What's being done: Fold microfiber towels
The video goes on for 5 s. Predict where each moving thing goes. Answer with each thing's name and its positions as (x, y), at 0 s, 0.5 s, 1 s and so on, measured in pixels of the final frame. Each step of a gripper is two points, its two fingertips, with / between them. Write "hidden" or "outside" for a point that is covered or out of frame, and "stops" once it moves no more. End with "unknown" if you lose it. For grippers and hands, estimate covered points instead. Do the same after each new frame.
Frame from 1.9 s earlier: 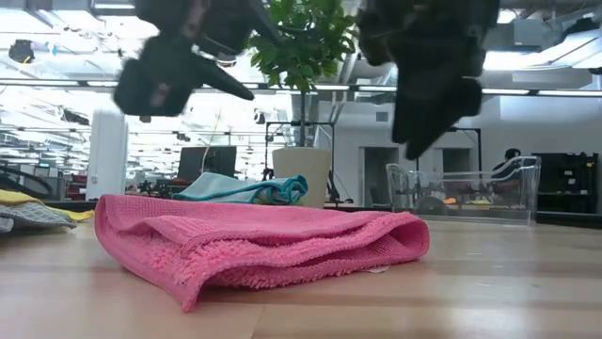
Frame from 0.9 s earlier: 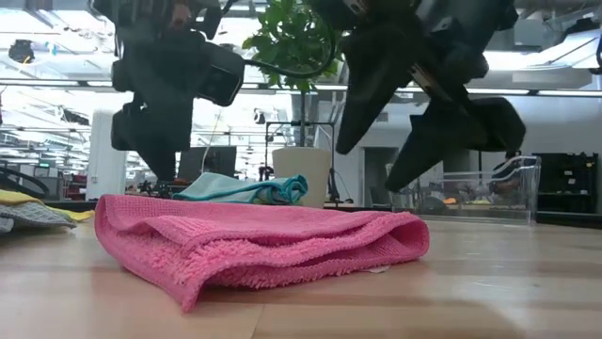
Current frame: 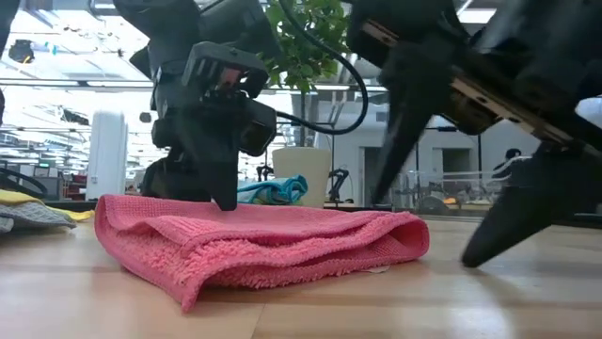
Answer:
pink towel: (256, 243) (243, 241) (235, 239) (213, 209) (211, 178) (219, 161) (231, 168) (234, 176) (240, 177) stops
robot's left gripper: (200, 252)/(219, 226) (205, 258)/(224, 234) (228, 247)/(229, 246) (214, 201)/(215, 201) (212, 145)/(212, 144) (222, 155)/(222, 155) (229, 156)/(229, 156) (219, 189)/(223, 187) (223, 173)/(231, 167) (189, 158)/(196, 153) (118, 113)/(125, 102)
robot's right gripper: (369, 212)/(464, 271) (304, 233)/(378, 280) (330, 259)/(341, 265) (302, 221)/(304, 222) (263, 164)/(265, 165) (260, 150)/(262, 151) (271, 156)/(274, 157) (271, 160)/(277, 161) (267, 159)/(290, 165) (280, 129)/(302, 136) (264, 68)/(286, 84)

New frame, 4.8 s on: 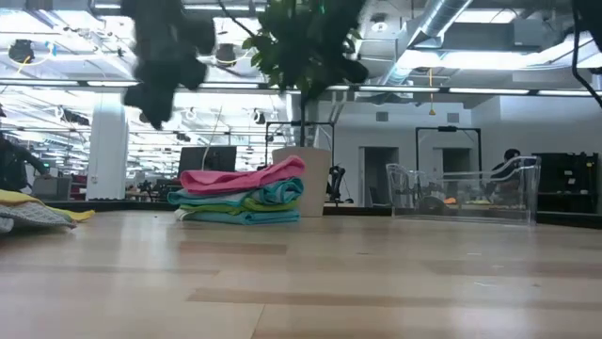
robot's left gripper: (160, 130)/(166, 122) (8, 124)/(16, 107) outside outside outside outside outside outside outside outside outside
robot's right gripper: (281, 99)/(303, 108) (276, 44)/(298, 63) outside/(373, 18) outside outside outside outside outside outside outside outside

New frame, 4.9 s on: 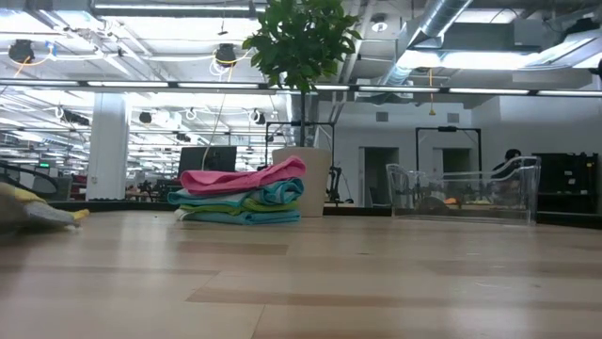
yellow towel: (25, 200) (24, 199) (23, 198) (23, 198) (23, 198) (23, 198) (23, 198) (17, 190) (24, 179) (23, 190) (25, 195)
gray towel: (30, 214) (32, 219) (35, 225) stops
robot's right gripper: outside outside outside/(320, 36) (319, 5)/(325, 44) (329, 15)/(333, 53) (337, 19)/(341, 57) (337, 19)/(341, 57) outside/(306, 32) (214, 14)/(220, 39) (103, 86)/(118, 87) (69, 139)/(88, 133)

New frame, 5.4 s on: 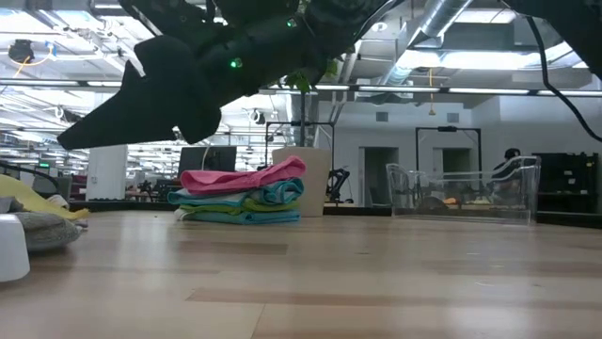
yellow towel: (26, 200) (24, 196) (22, 192) (21, 188) (19, 185) (21, 171) (25, 166) (71, 111) (166, 96) (253, 101) (275, 105)
robot's left gripper: outside outside outside outside outside outside outside outside outside outside (162, 9)/(162, 9)
robot's right gripper: (66, 144)/(78, 137) (64, 145)/(77, 136) (51, 177)/(64, 162) (45, 180)/(65, 163) (28, 184)/(52, 163) (28, 177)/(51, 157) (55, 206)/(63, 197) (167, 47)/(167, 47) outside outside (436, 22)/(436, 22)

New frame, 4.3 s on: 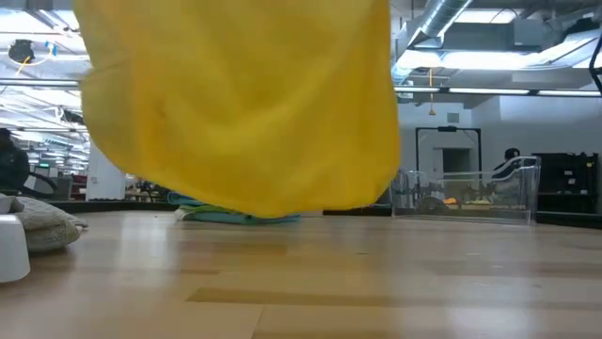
yellow towel: (245, 99) (266, 103) (288, 108) (307, 112) (311, 116) (315, 121) (306, 143) (315, 168) (309, 185) (305, 201) (306, 212)
robot's left gripper: outside (154, 4)/(154, 4) (158, 15)/(158, 15) (116, 7)/(116, 7) (172, 28)/(172, 28) (104, 17)/(104, 16) outside (8, 85)/(7, 85) (89, 149)/(88, 149) (104, 157)/(104, 157) (147, 160)/(147, 160)
robot's right gripper: outside (429, 22)/(429, 22) (460, 31)/(460, 31) (505, 39)/(505, 40) (458, 46)/(458, 46) (535, 68)/(534, 68) outside (600, 135)/(600, 135) (498, 154)/(498, 154) (464, 183)/(464, 183) (466, 217)/(466, 217)

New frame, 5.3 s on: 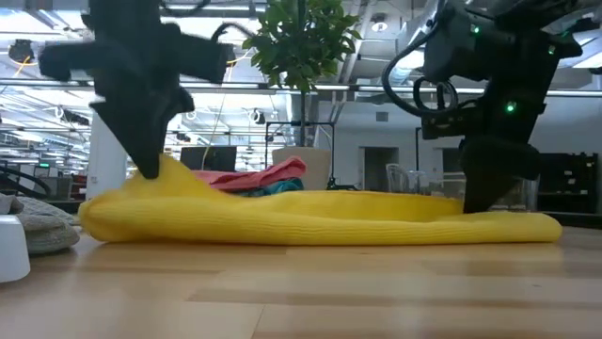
robot's left gripper: (152, 178)/(151, 178) (153, 188)/(143, 191) (132, 160)/(119, 159) (165, 89)/(181, 54) (93, 164)/(130, 135) (64, 160)/(108, 132) (101, 198)/(144, 182) (117, 191)/(141, 181) (125, 187)/(132, 185) (110, 144)/(111, 144) (88, 201)/(123, 190)
robot's right gripper: (467, 223)/(467, 222) (459, 211)/(460, 207) (436, 130)/(441, 141) (452, 184)/(454, 186) (475, 215)/(478, 216) (480, 230)/(485, 231) stops

